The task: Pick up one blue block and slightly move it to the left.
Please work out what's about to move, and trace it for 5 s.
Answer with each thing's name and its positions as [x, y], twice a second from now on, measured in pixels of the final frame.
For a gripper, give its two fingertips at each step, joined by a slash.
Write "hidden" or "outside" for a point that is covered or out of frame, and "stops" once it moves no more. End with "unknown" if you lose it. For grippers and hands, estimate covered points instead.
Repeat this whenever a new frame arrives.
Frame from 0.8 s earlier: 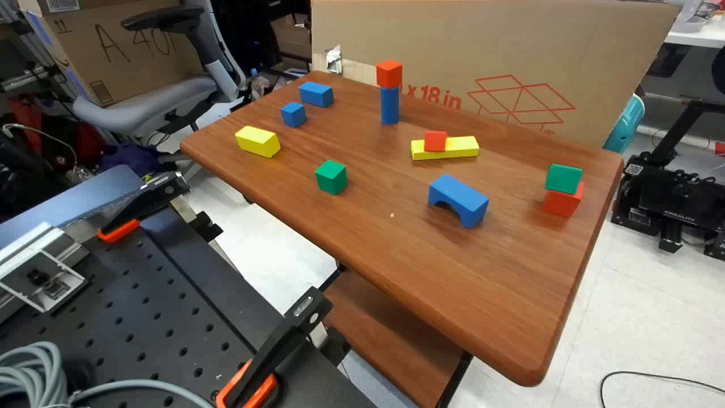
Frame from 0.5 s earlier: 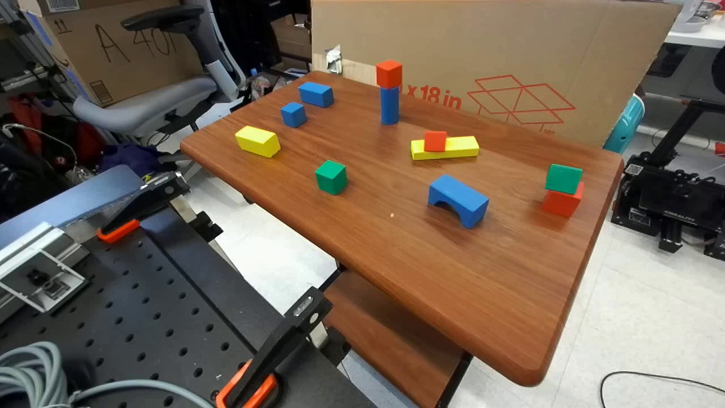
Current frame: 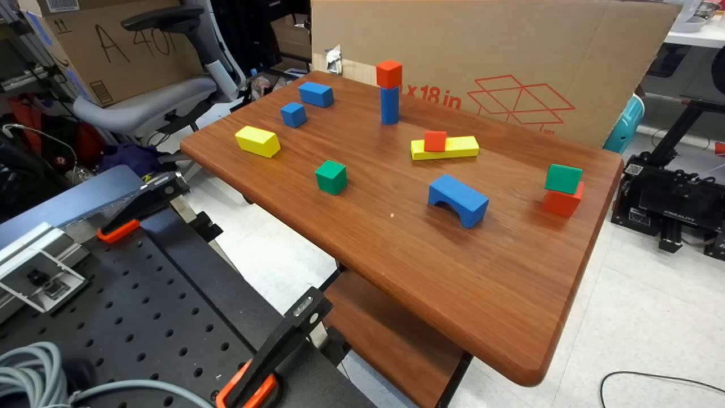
gripper: outside outside outside outside outside [533, 103]/[442, 73] [529, 159]/[441, 131] [523, 192]/[440, 164] [512, 204]/[435, 177] [501, 211]/[428, 184] [492, 215]/[427, 191]

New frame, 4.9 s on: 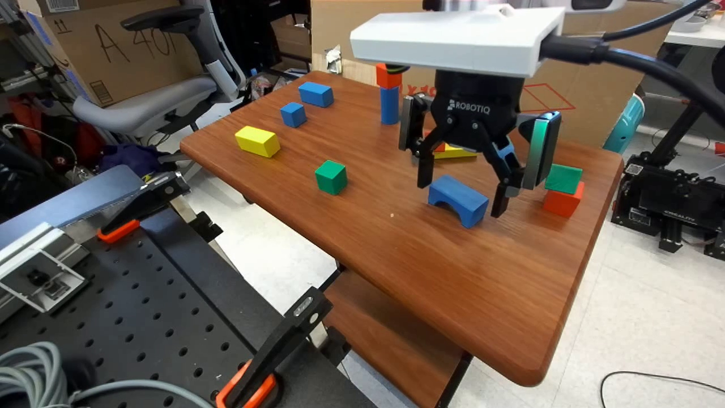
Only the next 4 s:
blue arch block: [458, 201] [450, 192] [419, 161] [381, 131] [354, 131] [350, 134] [354, 138] stops
gripper: [495, 214]/[426, 189] [473, 208]/[426, 191] [442, 172]/[398, 159] [401, 140]/[360, 132] [370, 139]/[333, 133] [366, 139]/[330, 135] [373, 146]/[335, 142] [391, 136]/[337, 132] [431, 76]/[351, 71]

